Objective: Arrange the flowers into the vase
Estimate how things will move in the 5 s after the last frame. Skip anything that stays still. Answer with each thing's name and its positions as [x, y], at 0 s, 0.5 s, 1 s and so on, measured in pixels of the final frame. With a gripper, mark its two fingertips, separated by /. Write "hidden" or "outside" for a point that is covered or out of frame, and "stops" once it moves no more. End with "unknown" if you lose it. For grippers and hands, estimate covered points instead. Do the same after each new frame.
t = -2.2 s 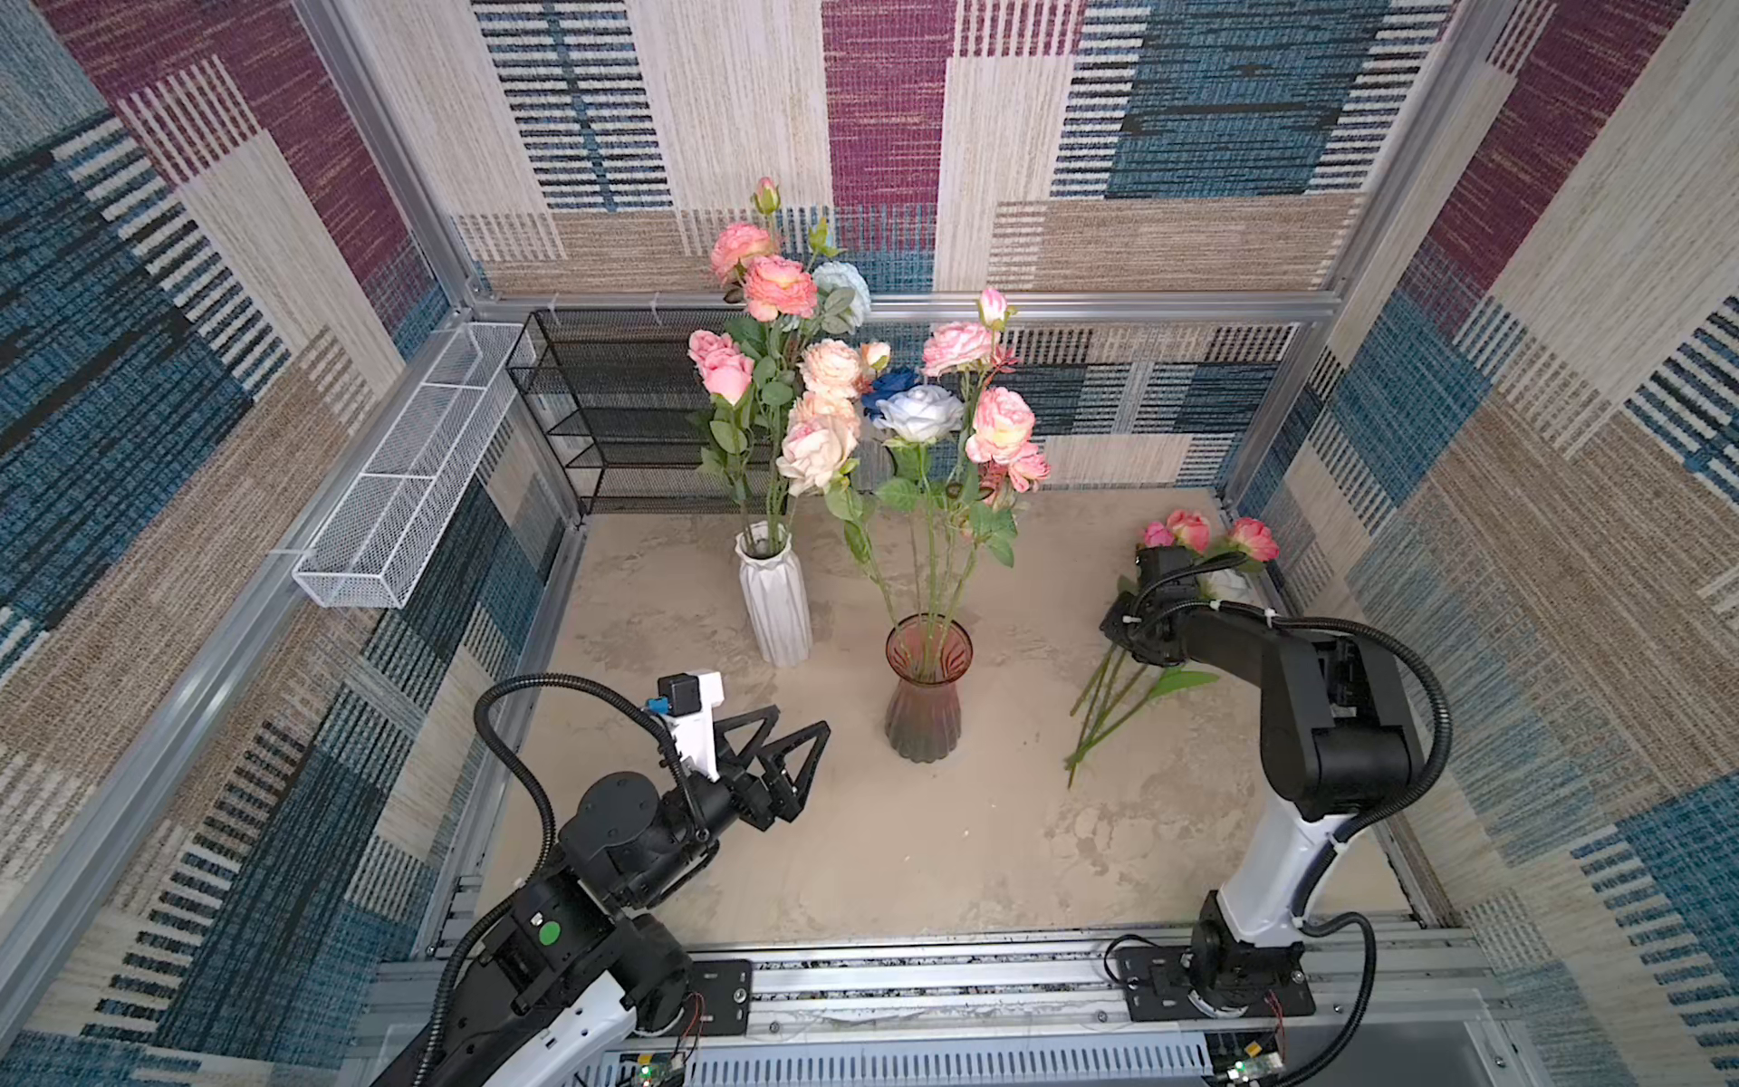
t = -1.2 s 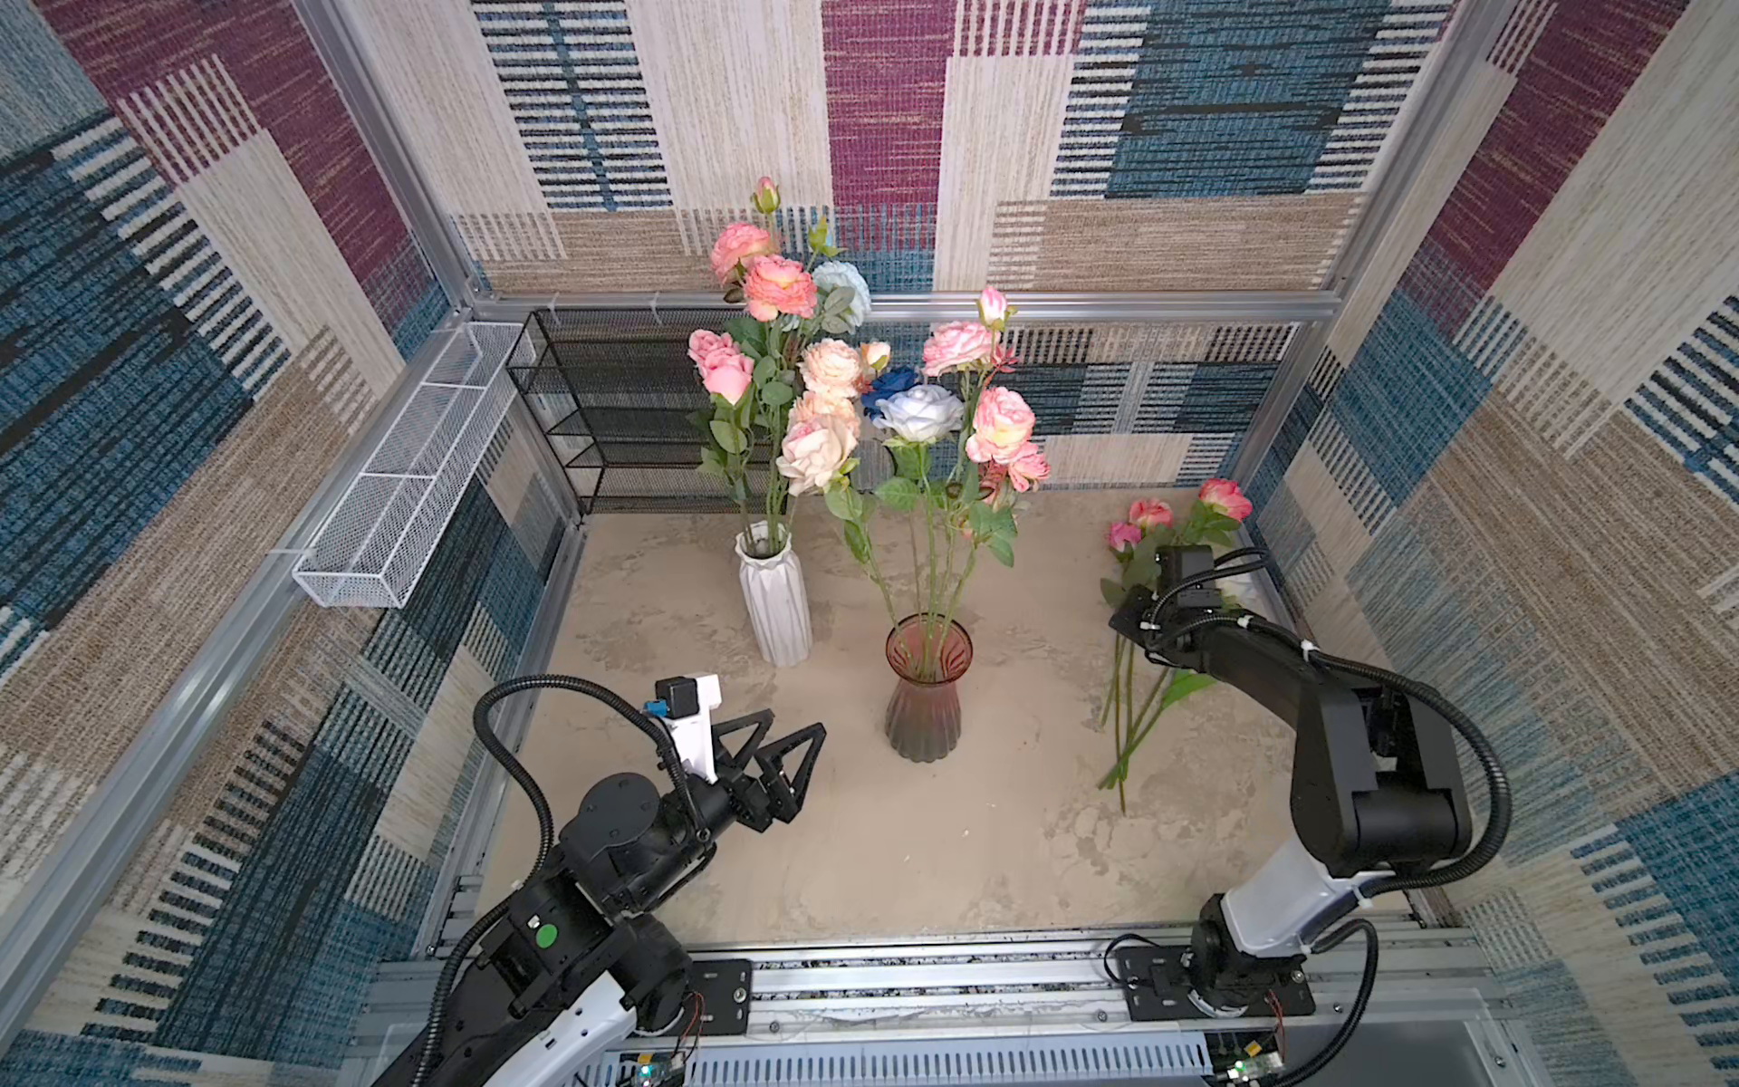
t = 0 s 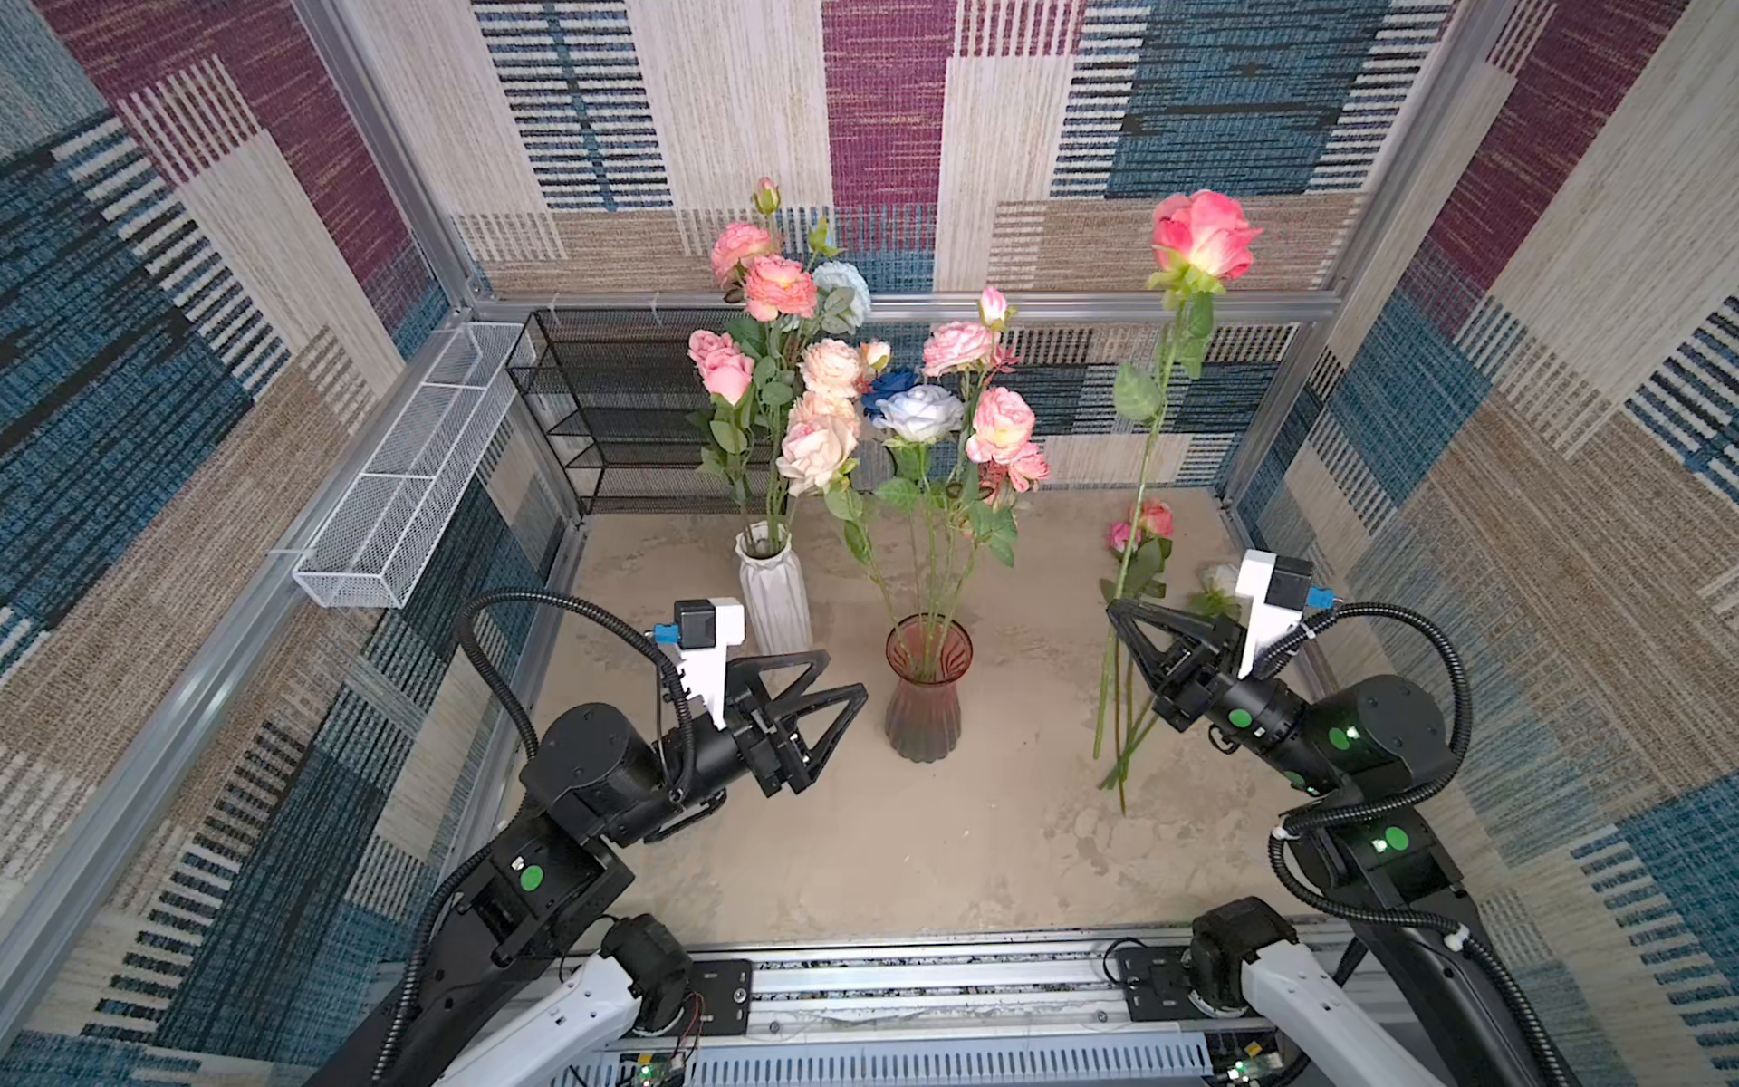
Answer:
coral-red rose: [1160, 462] [1003, 503] [932, 510] [877, 495] [892, 423] [927, 503] [930, 572] stops
robot's left gripper: [827, 657]/[864, 691] [903, 604]/[926, 643] [910, 605]/[917, 618] [896, 586]/[898, 587] [921, 486]/[923, 487] [928, 556]/[930, 557] [879, 579]/[918, 597] [837, 604]/[882, 632] [812, 671]/[860, 696] [794, 692]/[839, 716] [782, 699]/[829, 722]
robot's right gripper: [1109, 604]/[1111, 603] [1022, 671]/[1023, 668] [943, 712]/[943, 709] [953, 714]/[967, 678] [1004, 695]/[1021, 663] [1014, 692]/[1033, 662] [1010, 694]/[1035, 659] [1005, 680]/[1029, 667] [1075, 639]/[1102, 648] [1107, 618]/[1127, 627] [1116, 616]/[1124, 619]

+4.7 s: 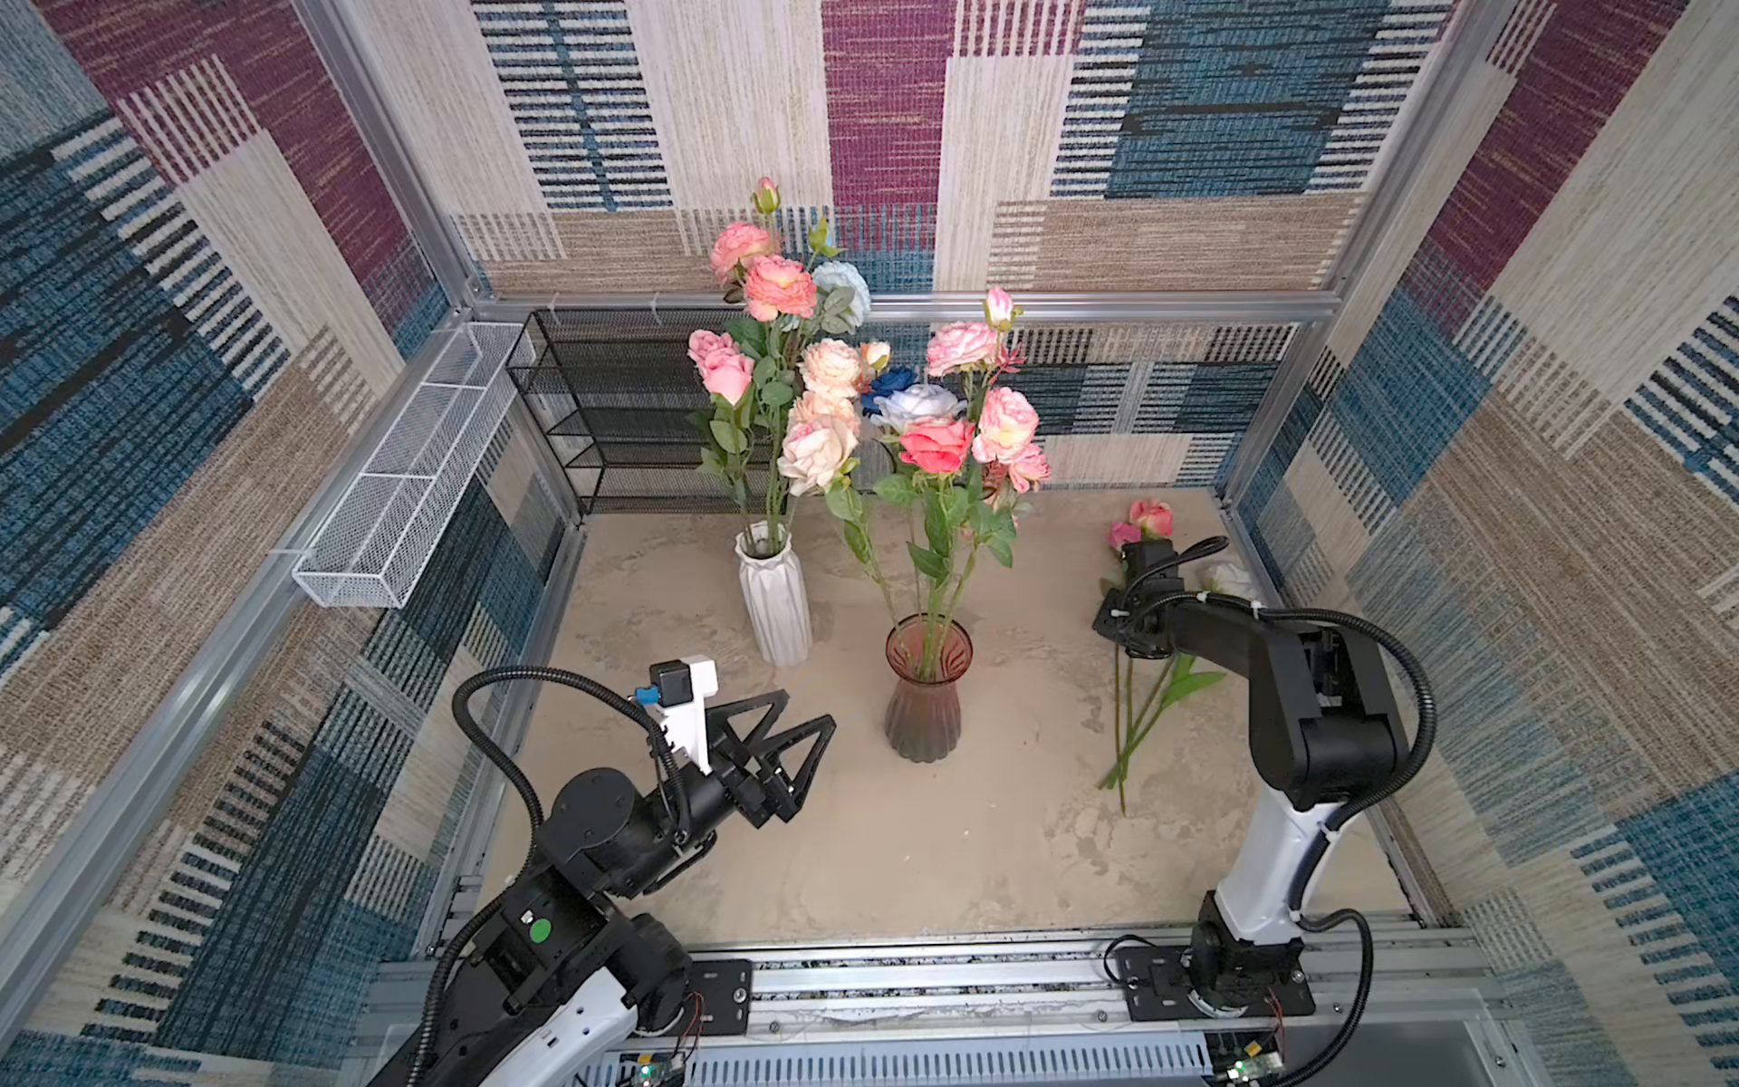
hot pink rose: [1122, 660] [1111, 658] [1113, 641] [1134, 606] [1115, 588] [1037, 600] [987, 613] [959, 587] [937, 481] [937, 451] [921, 543]
robot's left gripper: [786, 696]/[832, 720] [780, 698]/[827, 720] [783, 695]/[831, 717] [800, 683]/[846, 713] [842, 671]/[877, 710] [920, 656]/[939, 706] [989, 674]/[1000, 704] [973, 672]/[974, 674] [940, 562]/[942, 565] [924, 502]/[926, 504] [899, 539]/[933, 560]
robot's right gripper: [1112, 621]/[1131, 630] [1115, 615]/[1116, 615] [1103, 582]/[1105, 583] [1135, 558]/[1137, 558] [1119, 556]/[1120, 555] [1009, 615]/[1009, 614] [973, 615]/[974, 613] [983, 622]/[989, 600] [1043, 628]/[1054, 606] [1056, 629]/[1067, 608] [1057, 629]/[1070, 608]

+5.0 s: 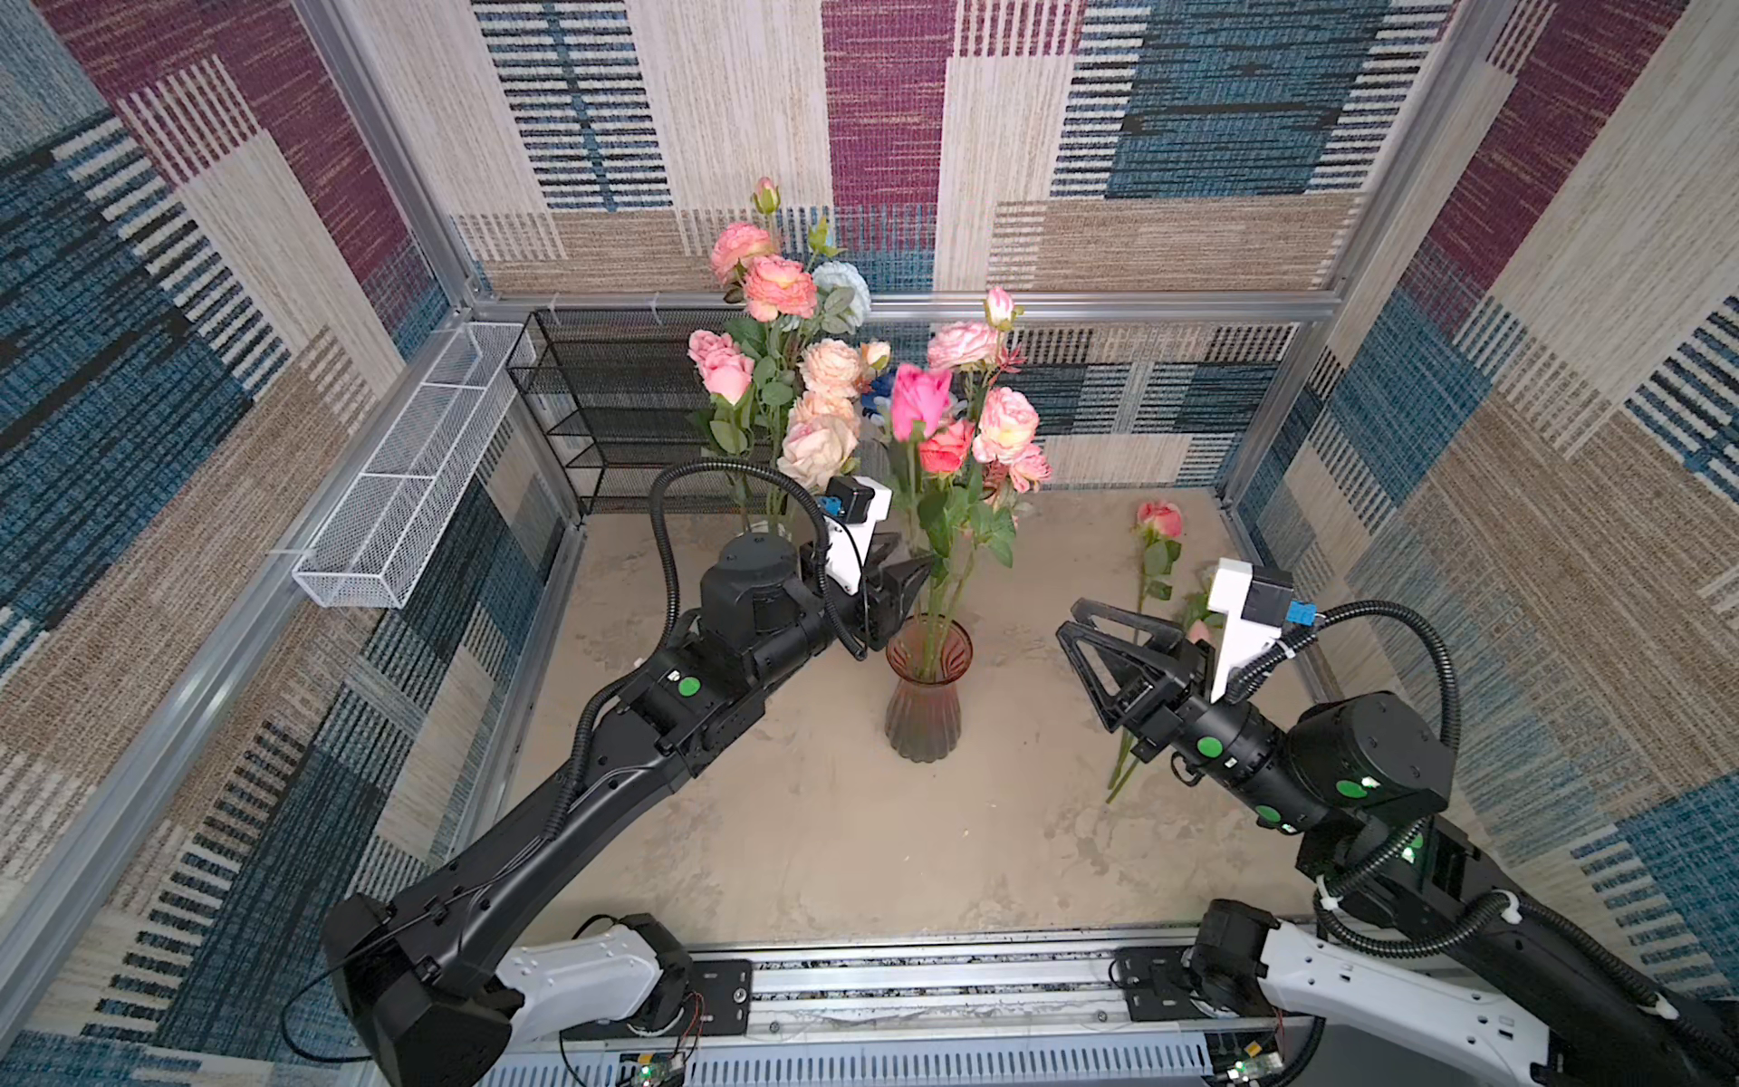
hot pink rose: [921, 543] [910, 579] stops
salmon pink rose: [1144, 622] [1144, 622] [1144, 622] [1144, 622] [1123, 623] [1094, 625] [1099, 628] [1114, 615] [1147, 509] [1099, 458] [1026, 496]
robot's left gripper: [899, 539]/[933, 560] [847, 559]/[904, 591] [808, 628]/[863, 659] [801, 679]/[850, 701] [793, 690]/[839, 714] stops
robot's right gripper: [1057, 629]/[1070, 608] [1031, 635]/[1055, 620] [1062, 615]/[1091, 624] [1116, 605]/[1142, 618] [1132, 597]/[1157, 610] [1116, 591]/[1119, 592] [1108, 581]/[1110, 582] [1113, 568]/[1114, 568] [1138, 478]/[1139, 477] [1071, 393]/[1072, 392] [1001, 456]/[1003, 455]

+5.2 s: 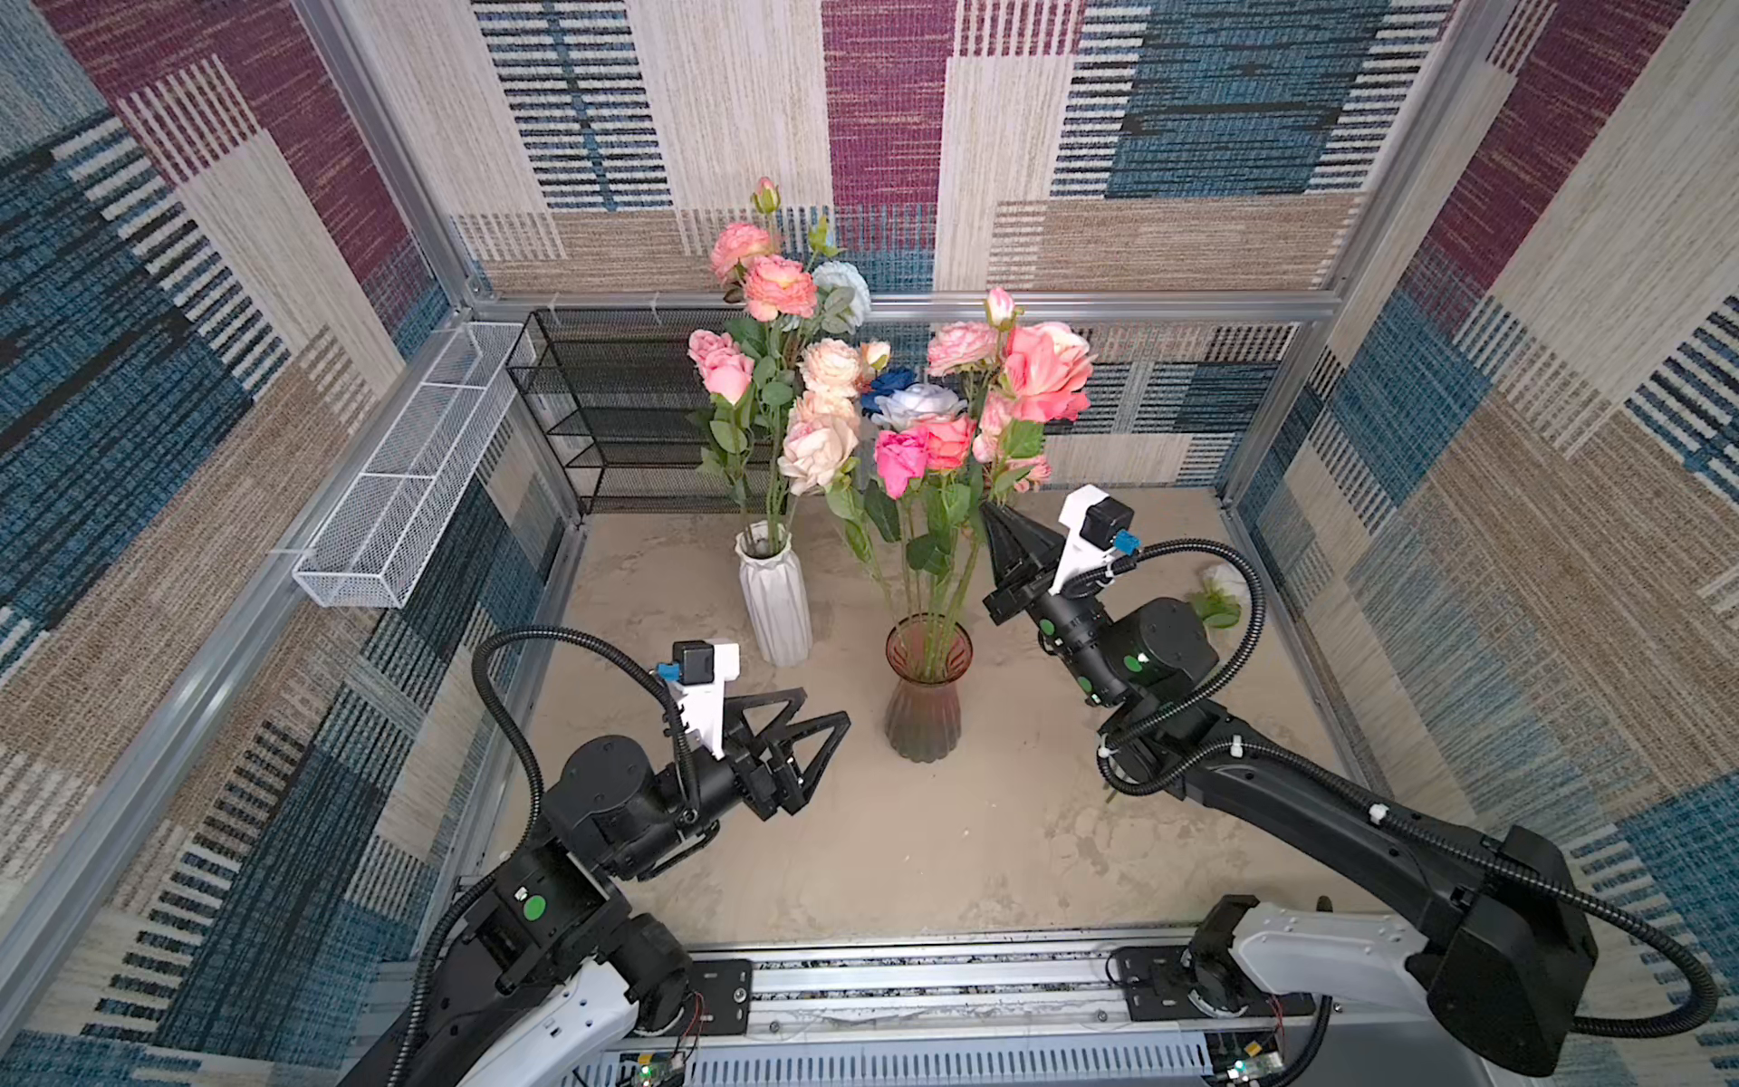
salmon pink rose: [992, 514] [984, 560] [995, 579] stops
white rose: [1171, 669] [1171, 669] [1171, 669] [1171, 669] [1171, 669] [1166, 666] [1131, 652] [1054, 622] stops
pale pink tulip: [1163, 709] [1163, 709] [1163, 709] [1163, 709] [1163, 709] [1158, 705] [1122, 684] [1038, 652] [1038, 650] [1077, 668] [1125, 690]
robot's left gripper: [804, 694]/[847, 718] [811, 694]/[854, 716] [813, 696]/[854, 721] [812, 703]/[853, 729] [809, 715]/[848, 741] [796, 722]/[833, 753] [786, 726]/[822, 760] stops
robot's right gripper: [983, 507]/[986, 505] [956, 581]/[983, 568] [971, 630]/[1011, 611] [1005, 674]/[1049, 673] [1124, 659]/[1166, 696] [1161, 651]/[1207, 691] [1108, 642]/[1129, 651] [1040, 648]/[1074, 660] [1036, 640]/[1075, 654] [1079, 652]/[1104, 661] [1077, 597]/[1119, 613]

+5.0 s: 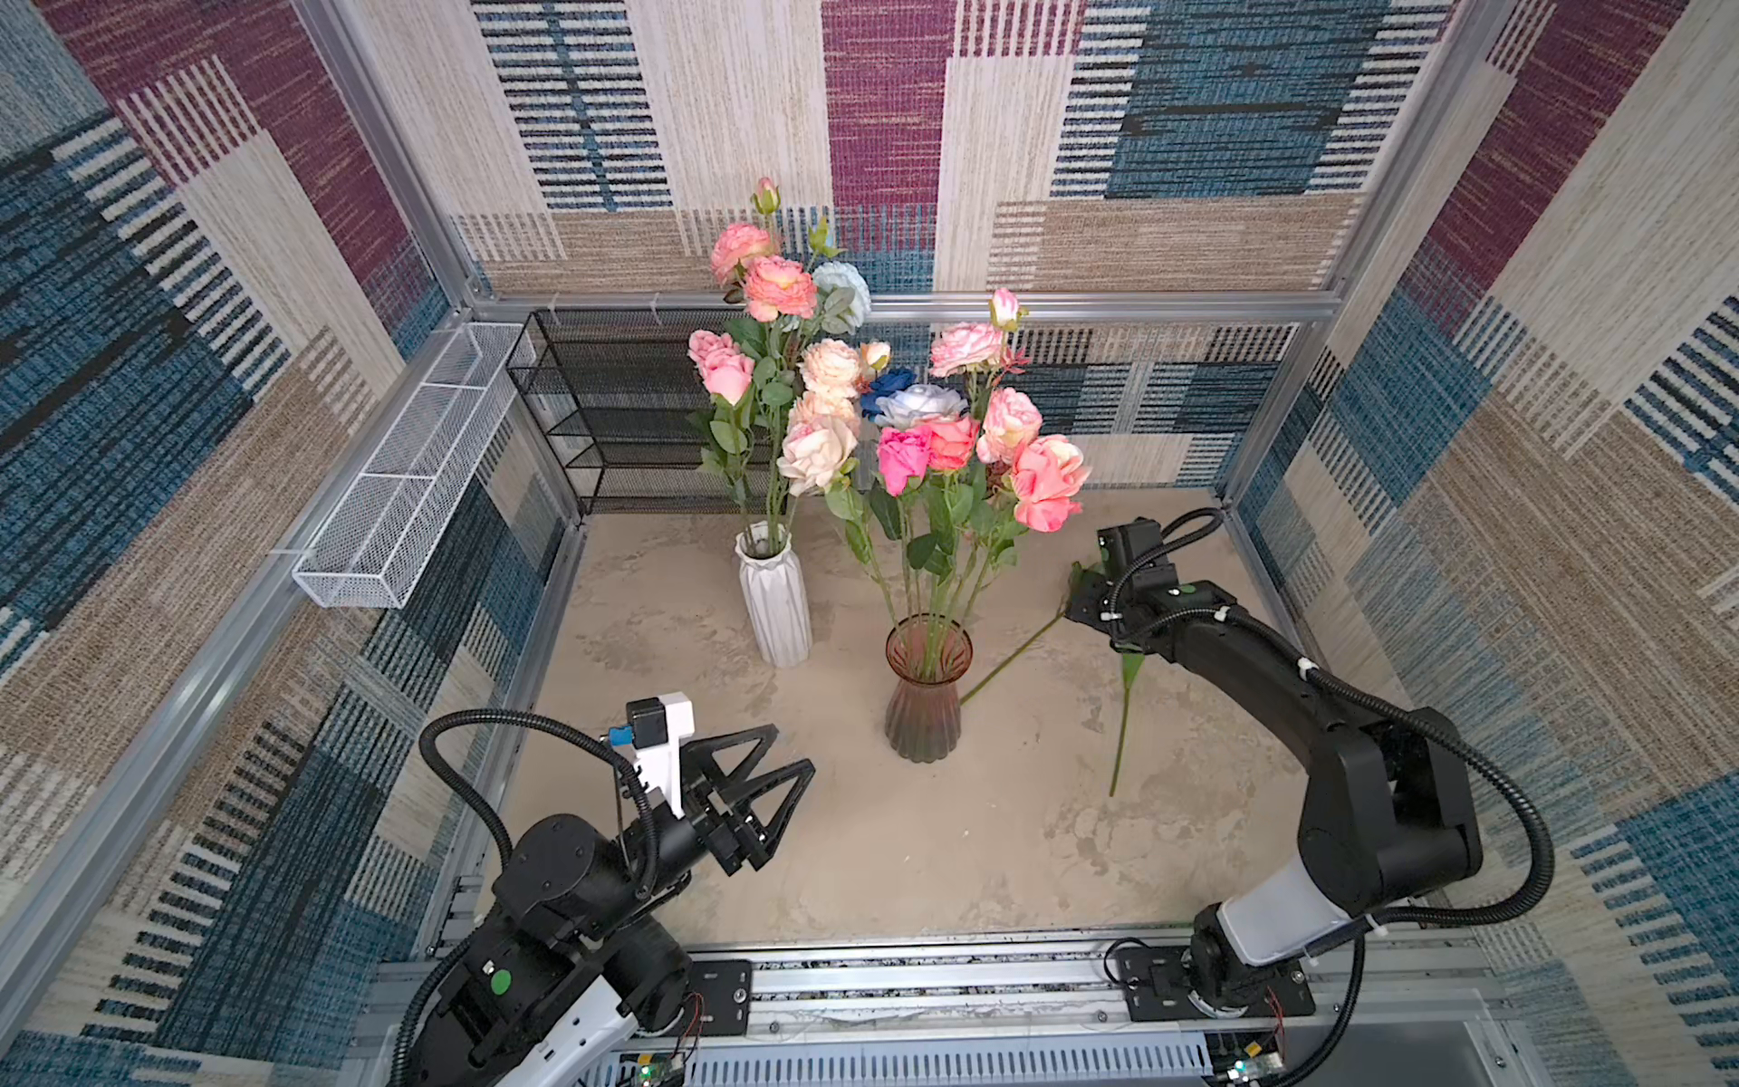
white rose: [1060, 617] [1060, 617] [1064, 621] [1082, 635] [1088, 653] [1059, 710] [1042, 738] [1044, 736] [1045, 734] [1067, 693] [1130, 625]
robot's right gripper: [1077, 597]/[1119, 613] [1035, 611]/[1067, 627] [1046, 618]/[1064, 625] [1083, 637]/[1085, 637] [1103, 620]/[1104, 621] [1063, 700]/[1072, 702] [1032, 684]/[1054, 688] [1037, 704]/[1049, 704] [1038, 695]/[1039, 695] [1056, 660]/[1058, 660] [1124, 593]/[1126, 594]

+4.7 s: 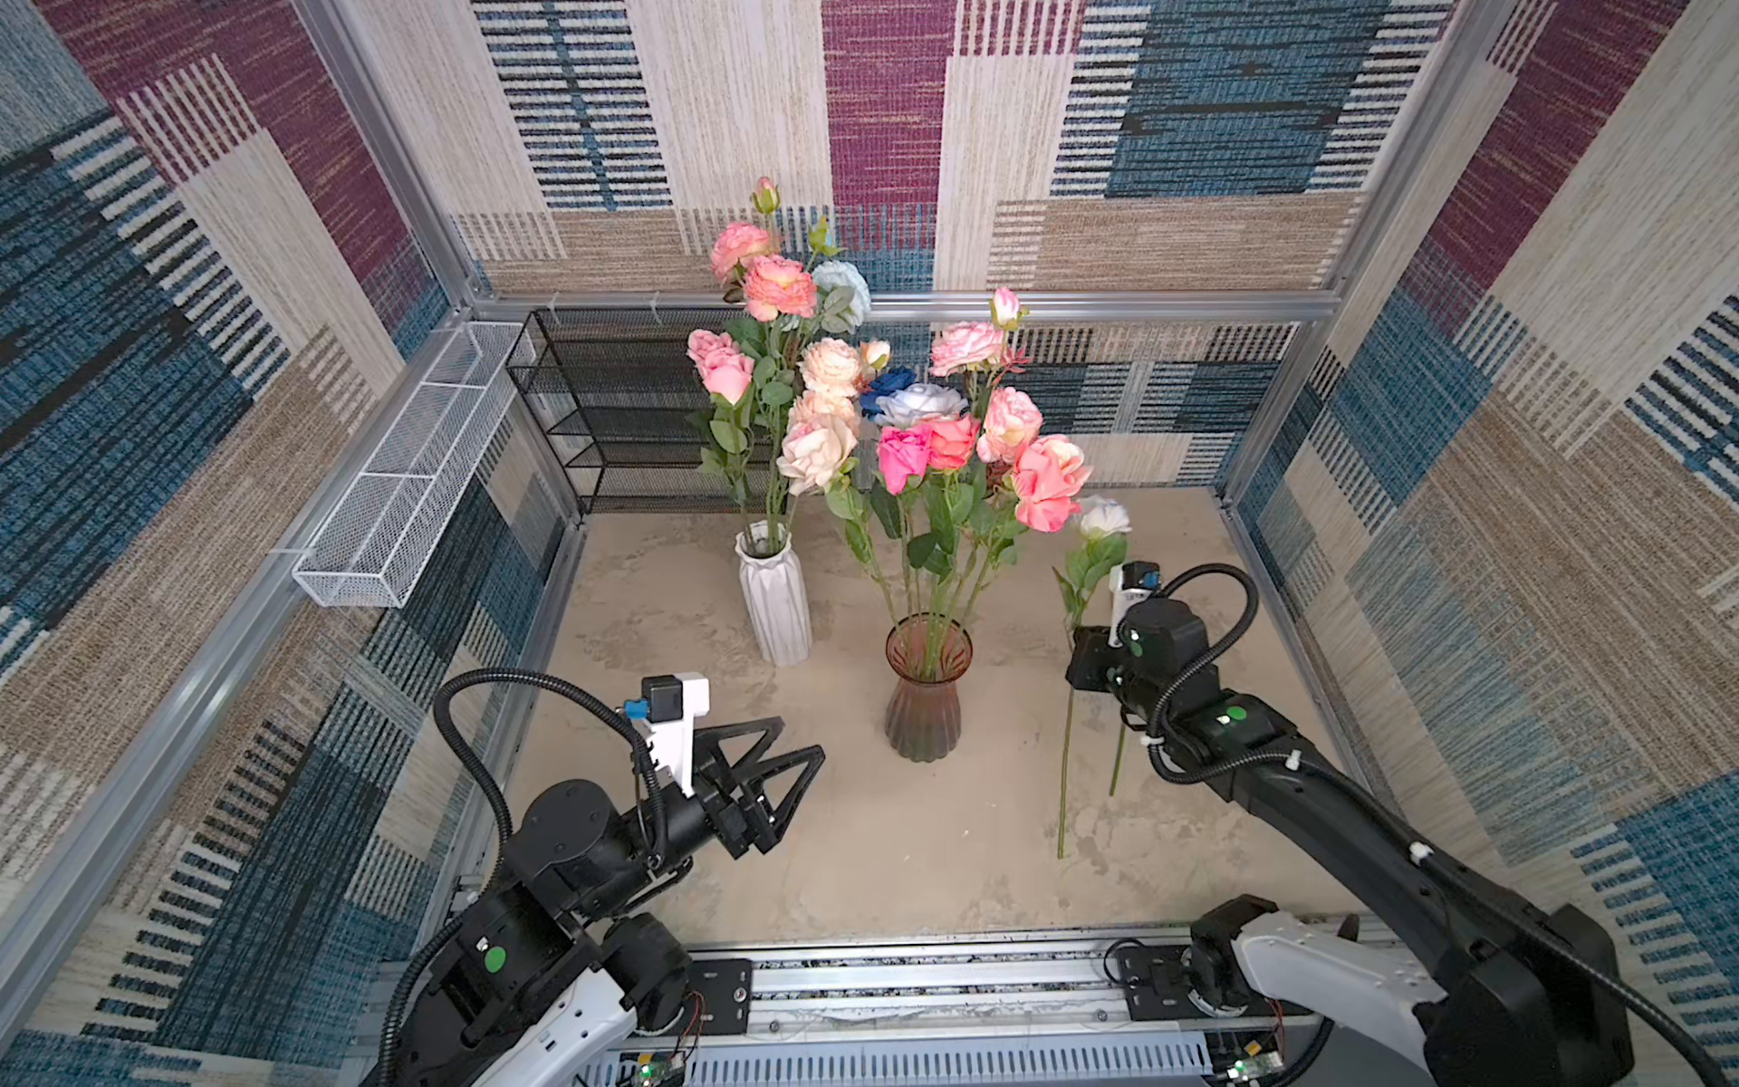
white rose: [1081, 666] [1163, 598] [1137, 583] [1122, 576] [1128, 587] [1114, 590] [984, 543] [967, 567] [951, 591] [935, 614] [933, 610]
robot's left gripper: [781, 723]/[821, 751] [792, 711]/[834, 736] [899, 694]/[921, 734] [1053, 661]/[1081, 713] [1095, 623]/[1115, 649] [1081, 637]/[1083, 640] [948, 590]/[951, 593] [912, 504]/[915, 506] [931, 527]/[933, 528] [881, 547]/[932, 574] [815, 573]/[871, 605]
robot's right gripper: [1077, 633]/[1079, 633] [1150, 573]/[1152, 573] [1111, 568]/[1112, 566] [1099, 582]/[1100, 580] [1103, 594]/[1103, 593] [1110, 616]/[1118, 589] [1106, 620]/[1119, 596] [1112, 611]/[1126, 590] [1114, 609]/[1130, 588] [1094, 618]/[1116, 596] [1073, 644]/[1103, 643]

